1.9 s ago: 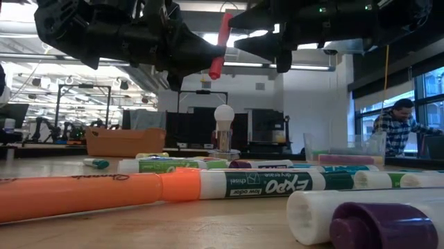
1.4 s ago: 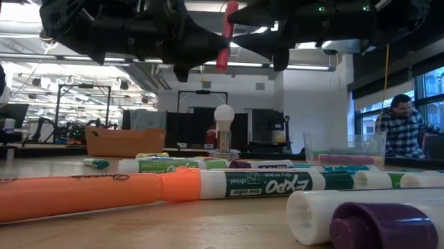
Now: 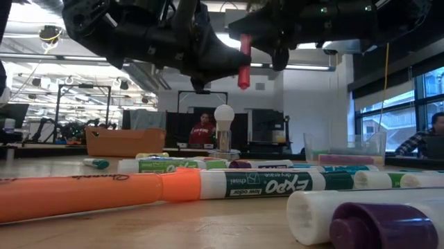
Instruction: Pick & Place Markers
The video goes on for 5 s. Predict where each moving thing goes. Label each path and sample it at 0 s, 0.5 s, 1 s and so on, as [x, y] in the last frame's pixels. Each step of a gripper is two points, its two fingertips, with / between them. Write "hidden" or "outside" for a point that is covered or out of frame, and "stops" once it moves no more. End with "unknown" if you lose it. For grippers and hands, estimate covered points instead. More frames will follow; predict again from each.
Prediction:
red highlighter: [245, 57] [281, 87] [316, 116] [342, 143] [333, 151] stops
teal Expo marker: hidden hidden hidden hidden hidden hidden [408, 174] [401, 172] [376, 151] [289, 64] [282, 56]
turquoise Expo marker: [335, 169] [335, 169] [335, 169] [335, 169] [335, 169] [335, 169] [335, 169] [335, 169] [321, 169] [262, 168] [267, 167]
robot's left gripper: [251, 66]/[252, 60] [226, 119]/[230, 115] [220, 126]/[224, 124] [220, 127]/[224, 124] [212, 134]/[216, 134] [213, 130]/[217, 130] [215, 128]/[219, 128] [215, 128]/[219, 128] [237, 117]/[242, 114] [259, 60]/[262, 51] [271, 35]/[274, 17]
robot's right gripper: [230, 34]/[231, 39] [247, 84]/[249, 83] [304, 117]/[306, 114] [326, 135]/[330, 127] [296, 114]/[302, 113] [351, 120]/[339, 126] outside outside [394, 162]/[387, 160] [290, 76]/[289, 78] [279, 60]/[278, 65]

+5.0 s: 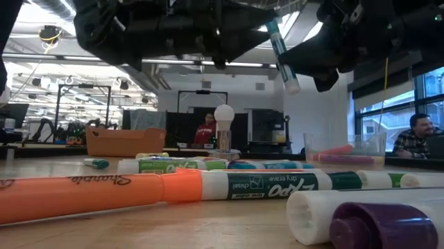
teal Expo marker: [282, 56] [284, 50] [272, 80] [166, 104] [137, 109] hidden hidden hidden hidden hidden hidden
plum Expo marker: [258, 165] [258, 165] [258, 165] [258, 165] [258, 165] [258, 165] [258, 165] [258, 165] [246, 165] [238, 154] hidden
light green Expo marker: [173, 167] [173, 167] [173, 167] [173, 167] [173, 167] [173, 167] [173, 167] [173, 167] [162, 167] stops
robot's left gripper: [271, 35]/[274, 17] [289, 41]/[292, 32] [277, 69]/[279, 66] [177, 104]/[178, 105] [148, 109]/[148, 111] [139, 125]/[140, 133] [202, 102]/[205, 100] [260, 133]/[270, 132] [243, 169]/[252, 172] [236, 175]/[239, 176] [186, 98]/[187, 100]
robot's right gripper: [279, 60]/[278, 65] [281, 57]/[279, 61] [284, 71]/[282, 80] [285, 87]/[289, 95] [286, 89]/[288, 95] [286, 89]/[288, 95] [286, 89]/[288, 95] [287, 91]/[289, 97] [285, 93]/[288, 98] [286, 94]/[288, 99] [289, 101]/[292, 105]

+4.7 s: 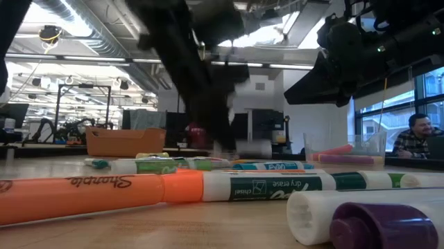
light green Expo marker: [162, 167] [161, 167] [161, 167] [160, 167] [160, 167] [159, 166] [161, 166] [163, 137] [161, 104] [148, 118] hidden
robot's left gripper: [232, 148]/[234, 148] [153, 101]/[152, 104] [127, 129]/[127, 131] [137, 116]/[138, 122] [215, 120]/[218, 116] [195, 160]/[199, 163] [186, 182]/[188, 185] [207, 123]/[208, 124] [166, 102]/[166, 105] [147, 124]/[147, 126] [135, 131]/[135, 135]
robot's right gripper: [286, 95]/[289, 100] [289, 102]/[292, 106] [291, 105]/[293, 108] [291, 105]/[293, 108] [307, 118]/[308, 119] [306, 103]/[307, 107] [305, 101]/[306, 105] [308, 106]/[309, 109] stops

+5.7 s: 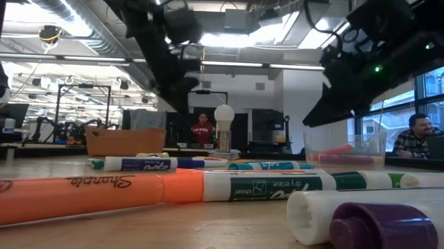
indigo Expo marker: [154, 164] [154, 164] [155, 164] [153, 145] [145, 104] [141, 98] [136, 115] [126, 122] hidden hidden hidden
robot's left gripper: [186, 114]/[190, 116] [194, 118]/[197, 118] [193, 168]/[197, 170] [186, 179]/[188, 181] [173, 97]/[174, 98] [159, 107]/[158, 109] [153, 119]/[152, 120] [142, 129]/[142, 131] [148, 130]/[148, 134] [203, 108]/[206, 106] [274, 135]/[284, 134]
robot's right gripper: [305, 122]/[310, 124] [298, 142]/[304, 143] [290, 134]/[295, 136] [289, 133]/[294, 135] [289, 133]/[294, 135] [289, 133]/[293, 136] [290, 135]/[295, 138] [291, 135]/[295, 138] [289, 135]/[294, 137] [290, 138]/[292, 141] [275, 114]/[275, 120]

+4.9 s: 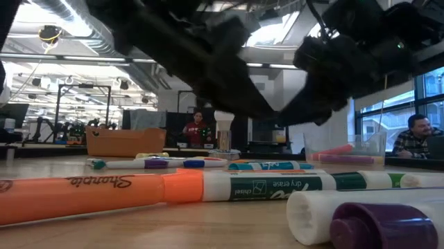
turquoise Expo marker: [264, 167] [255, 167] [220, 130] [163, 94] [126, 124] hidden hidden hidden hidden hidden hidden
robot's left gripper: [265, 118]/[273, 115] [260, 176]/[268, 179] [214, 136]/[214, 138] [148, 92]/[148, 95] [126, 126]/[127, 127] [127, 132]/[128, 136] [151, 112]/[154, 111] [144, 92]/[132, 75] [124, 94]/[101, 50] [150, 166]/[146, 153] [174, 162]/[173, 156]
robot's right gripper: [281, 118]/[280, 124] [290, 129]/[293, 131] [294, 132]/[297, 133] [296, 134]/[299, 135] [293, 129]/[295, 131] [291, 129]/[294, 130] [293, 129]/[294, 132] [311, 117]/[304, 126] [316, 102]/[308, 114] [336, 88]/[315, 104] [307, 170]/[285, 175]

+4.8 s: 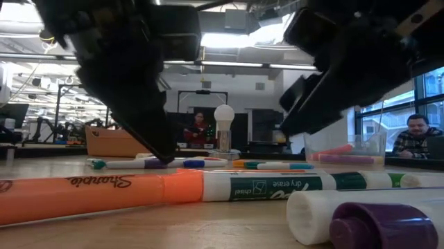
orange Expo marker: [248, 177] [237, 177] [238, 178] [240, 176] [243, 175] [244, 174] [244, 174] [237, 161] [232, 121] [227, 92] [223, 81]
orange Sharpie highlighter: [96, 195] [84, 193] [82, 193] [86, 196] stops
dark green Expo marker: [282, 185] [268, 184] [270, 184] [277, 186] stops
robot's left gripper: [172, 161]/[172, 154] [174, 161]/[173, 156] [163, 166]/[160, 166] [169, 181]/[168, 184] [179, 186]/[181, 193] [183, 184]/[187, 190] [186, 177]/[194, 184] [181, 170]/[189, 177] [164, 137]/[159, 145] [199, 93]/[193, 98] [192, 91]/[188, 93]
robot's right gripper: [310, 113]/[289, 128] [287, 189]/[272, 187] [280, 158]/[267, 160] [282, 176]/[274, 173] [291, 181]/[284, 178] [284, 180]/[275, 176] [285, 200]/[280, 196] [276, 189]/[273, 186] [266, 129]/[266, 129] [272, 91]/[267, 96] [275, 95]/[270, 101]

